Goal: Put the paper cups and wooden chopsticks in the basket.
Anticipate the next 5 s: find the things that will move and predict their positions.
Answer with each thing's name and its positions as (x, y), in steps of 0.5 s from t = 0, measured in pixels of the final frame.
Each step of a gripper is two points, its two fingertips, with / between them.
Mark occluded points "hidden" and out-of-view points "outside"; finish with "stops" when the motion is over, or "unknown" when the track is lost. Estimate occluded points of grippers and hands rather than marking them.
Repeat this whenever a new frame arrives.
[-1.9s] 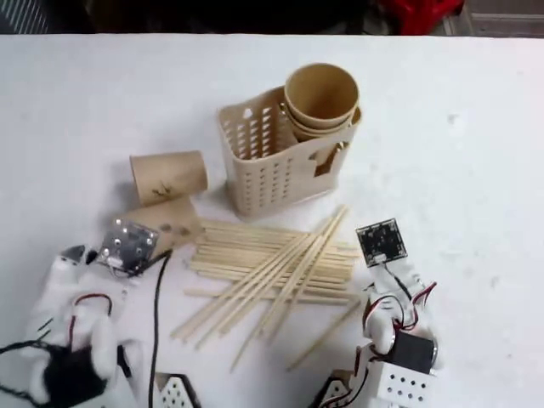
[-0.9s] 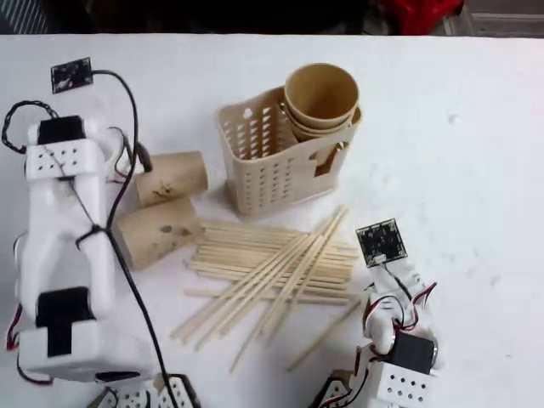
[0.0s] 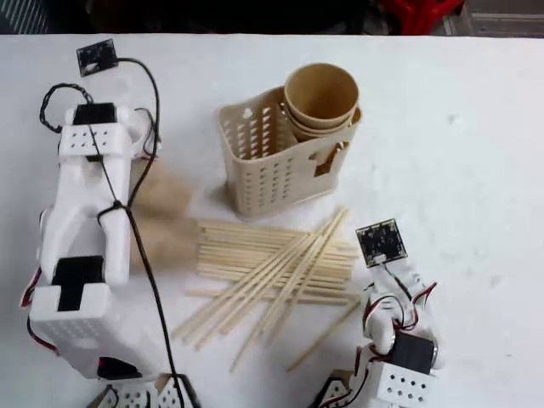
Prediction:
brown paper cup: (156, 189) (102, 156) (156, 83) (209, 84) (262, 84) (315, 84) (318, 98) (319, 102) stops
brown paper cup: (161, 245) (134, 302) (137, 303) (131, 303) (125, 303) (119, 303) (119, 303) (119, 303) (119, 303) (119, 303) (124, 304)
left gripper: (136, 167)/(148, 161) (92, 136)/(103, 131) (146, 70)/(158, 71) (204, 74)/(215, 77) (261, 78)/(272, 83) (319, 82)/(329, 89) (318, 93)/(331, 102) (307, 89)/(325, 103) (294, 81)/(318, 101) (304, 87)/(329, 108) (260, 121)/(286, 144)

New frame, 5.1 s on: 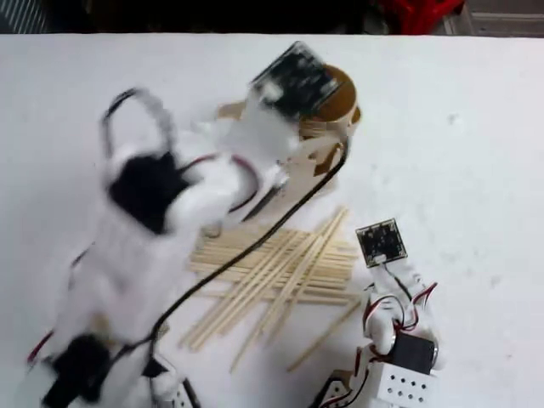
brown paper cup: (126, 304) (119, 303) (124, 304) (126, 305) (121, 306) (117, 307) (117, 307) (111, 307) (83, 308) (69, 308) (77, 306)
left gripper: (248, 129)/(274, 153) (279, 104)/(304, 127) (232, 99)/(259, 124) (181, 111)/(209, 134) (114, 192)/(143, 200) (60, 259)/(89, 254) (56, 268)/(86, 258) (77, 289)/(109, 279) (86, 291)/(115, 286) (59, 258)/(88, 248) (56, 276)/(83, 264)

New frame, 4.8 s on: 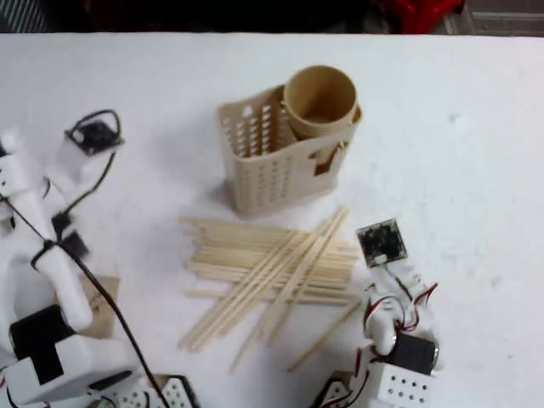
brown paper cup: (82, 307) (69, 304) (51, 286) (52, 190) (182, 71) (277, 62) hidden (320, 102) stops
left gripper: (53, 270)/(83, 258) (61, 284)/(83, 274) (62, 278)/(77, 270) (62, 184)/(77, 180) (186, 69)/(198, 75) (277, 66)/(287, 74) (309, 68)/(331, 87) (307, 76)/(336, 101) (269, 80)/(299, 105) (218, 135)/(247, 158) (188, 184)/(217, 202)
right gripper: (377, 291)/(389, 287) (377, 291)/(389, 287) (377, 291)/(389, 287) (379, 290)/(391, 287) (385, 289)/(397, 286) stops

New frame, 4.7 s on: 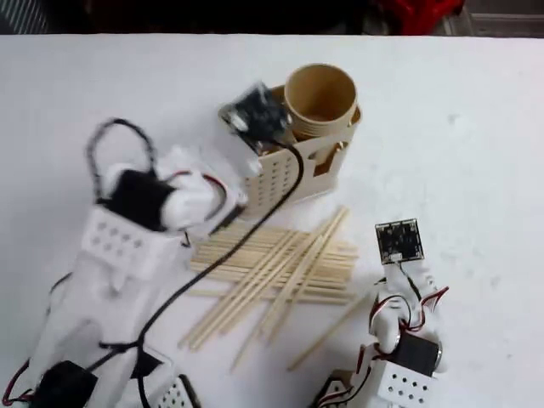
left gripper: (201, 172)/(230, 194) (179, 192)/(209, 208) (158, 212)/(188, 223) (153, 236)/(182, 245) (147, 260)/(176, 266) (143, 279)/(172, 284) stops

